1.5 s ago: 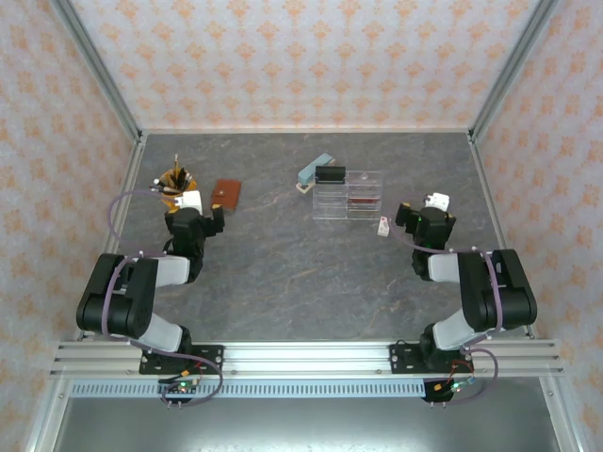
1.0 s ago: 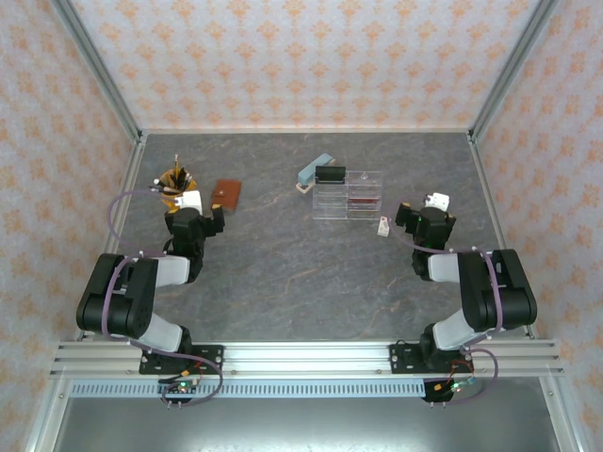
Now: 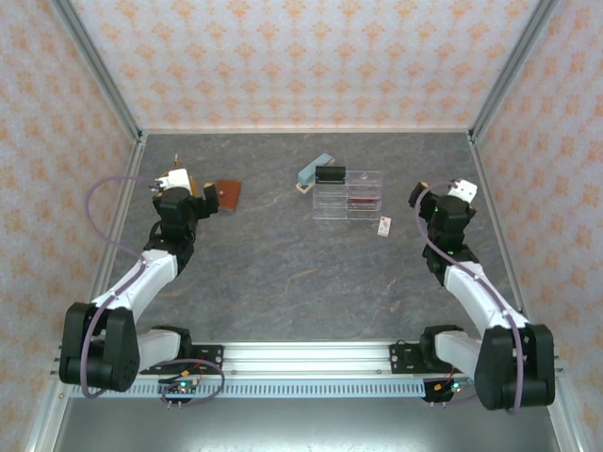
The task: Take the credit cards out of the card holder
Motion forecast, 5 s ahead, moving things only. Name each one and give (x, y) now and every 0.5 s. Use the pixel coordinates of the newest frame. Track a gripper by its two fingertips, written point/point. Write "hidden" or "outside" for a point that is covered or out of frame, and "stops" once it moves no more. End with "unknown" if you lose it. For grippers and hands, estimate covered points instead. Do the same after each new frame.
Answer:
brown leather card holder: (225, 195) (225, 195) (225, 195) (225, 195) (225, 195) (244, 226) (249, 235) (256, 243) (264, 250) (269, 255) (269, 255)
robot's left gripper: (171, 193)/(206, 187) (204, 184)/(236, 176) (214, 186)/(238, 181) (219, 196)/(240, 193) (227, 204)/(244, 202) (242, 232)/(258, 230) (233, 225)/(254, 221) (232, 226)/(252, 219) (265, 231)/(283, 228) (258, 225)/(279, 221) (187, 236)/(217, 218)
robot's right gripper: (426, 186)/(458, 201) (406, 188)/(434, 206) (359, 193)/(384, 208) (354, 194)/(378, 210) (353, 195)/(377, 211) (348, 200)/(372, 216) (322, 195)/(348, 207) (301, 208)/(327, 216) (311, 209)/(337, 217) (306, 213)/(329, 214) (255, 241)/(277, 231)

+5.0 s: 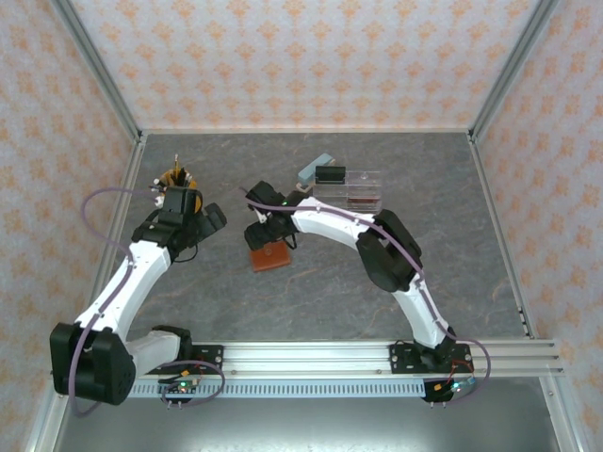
brown leather card holder: (269, 255) (286, 256) (302, 258) (305, 258) (301, 257) stops
robot's left gripper: (186, 236)/(216, 218) (188, 242)/(217, 223) (222, 250)/(249, 236) (257, 259)/(279, 246) (271, 262)/(283, 254) (279, 260)/(288, 254) (286, 256)/(292, 252) (289, 251)/(290, 250) (289, 251)/(290, 250) (288, 251)/(289, 250) (283, 251)/(284, 251)
robot's right gripper: (255, 242)/(277, 231) (275, 245)/(297, 234) (308, 249)/(332, 249) (304, 257)/(319, 259) (303, 255)/(321, 256) (299, 249)/(312, 250) (299, 248)/(311, 250) (304, 244)/(321, 245) (297, 247)/(313, 245) (300, 250)/(313, 248) (316, 242)/(323, 241)

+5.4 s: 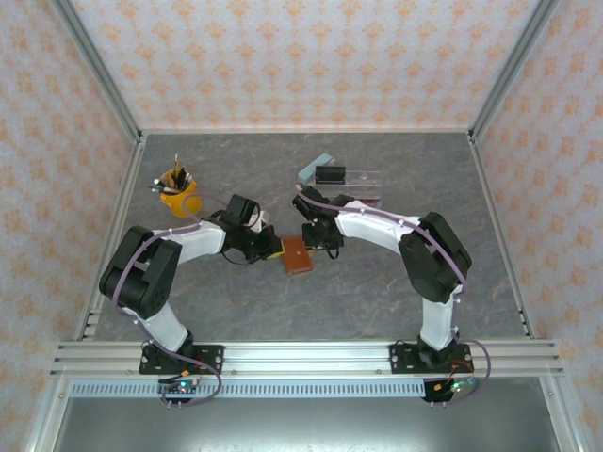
brown leather card holder: (296, 254) (294, 256) (286, 252) (280, 249) (281, 249) (284, 249) (288, 249) (291, 249) (292, 249) (287, 250) (284, 252)
robot's left gripper: (282, 252)/(283, 252) (268, 254)/(284, 245) (225, 234)/(252, 219) (215, 240)/(243, 224) (250, 250)/(270, 241) (265, 241)/(277, 235) (268, 247)/(278, 242) (270, 250)/(280, 246) (273, 251)/(282, 247) (284, 248)/(292, 245) (284, 252)/(291, 249)
robot's right gripper: (313, 244)/(323, 244) (313, 247)/(316, 247) (294, 234)/(296, 234) (282, 229)/(283, 229) (322, 239)/(323, 239) (327, 239)/(328, 239) (326, 240)/(327, 241) (325, 242)/(326, 242) (324, 245)/(325, 245) (321, 246)/(322, 246) (314, 248)/(316, 248)

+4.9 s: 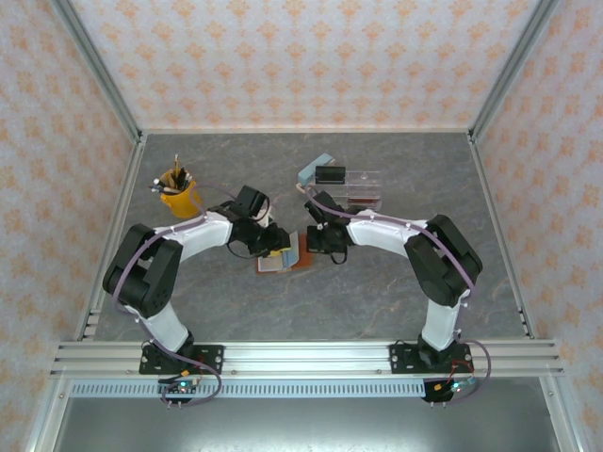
gold credit card: hidden hidden (291, 252) (293, 252) (296, 251) (297, 251) (298, 250) (297, 250) (295, 249) (288, 238) (275, 221)
robot's left gripper: (283, 251)/(290, 248) (287, 249)/(297, 244) (290, 246)/(299, 240) (293, 243)/(305, 234) (275, 234)/(281, 230) (280, 246)/(285, 242) (282, 249)/(288, 245) (283, 248)/(290, 244) (285, 247)/(289, 245) (277, 243)/(277, 243) (261, 217)/(262, 217)
robot's right gripper: (314, 247)/(316, 247) (317, 244)/(325, 245) (315, 230)/(324, 231) (313, 225)/(328, 227) (297, 236)/(301, 236) (304, 246)/(307, 246) (307, 248)/(310, 248) (306, 248)/(308, 248) (304, 247)/(306, 248) (305, 247)/(307, 247) (293, 223)/(308, 226)

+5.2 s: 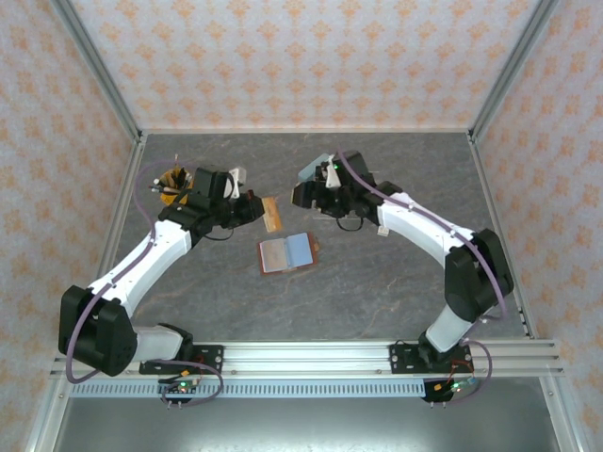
gold credit card: (270, 214) (285, 205) (288, 203) (300, 202) (343, 211) hidden hidden (362, 207) stops
robot's left gripper: (263, 208)/(264, 208) (279, 196)/(279, 196) (279, 196)/(280, 195) (258, 206)/(276, 198) (221, 214)/(252, 205) (218, 213)/(250, 205) (220, 214)/(252, 206) (221, 215)/(252, 206) stops
robot's right gripper: (294, 200)/(314, 206) (285, 201)/(298, 203) (290, 203)/(293, 204) (297, 202)/(297, 202) (348, 211)/(348, 211) (356, 211)/(356, 211) (357, 217)/(357, 217) (368, 208)/(368, 208) (363, 202)/(363, 202) (363, 204)/(363, 204) (362, 202)/(362, 199)

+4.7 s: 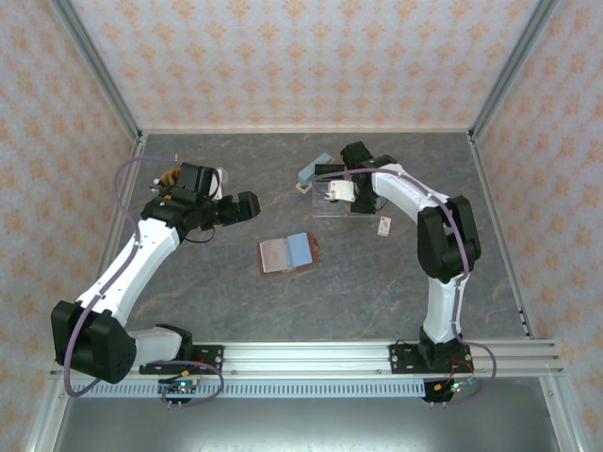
robot's left gripper: (225, 216)/(255, 207) (225, 216)/(256, 207) (225, 217)/(256, 208) (226, 217)/(256, 208) (226, 217)/(256, 208) (226, 229)/(256, 219) (233, 246)/(260, 233) (233, 250)/(260, 236) (246, 253)/(266, 242) (254, 253)/(266, 246) (260, 254)/(268, 250)
robot's right gripper: (362, 204)/(362, 202) (361, 201)/(362, 197) (362, 201)/(363, 196) (363, 201)/(364, 192) (364, 200)/(367, 187) (338, 200)/(346, 193) (297, 229)/(309, 227) (288, 237)/(304, 235) (292, 243)/(309, 240) (292, 244)/(301, 243) (292, 244)/(299, 243)

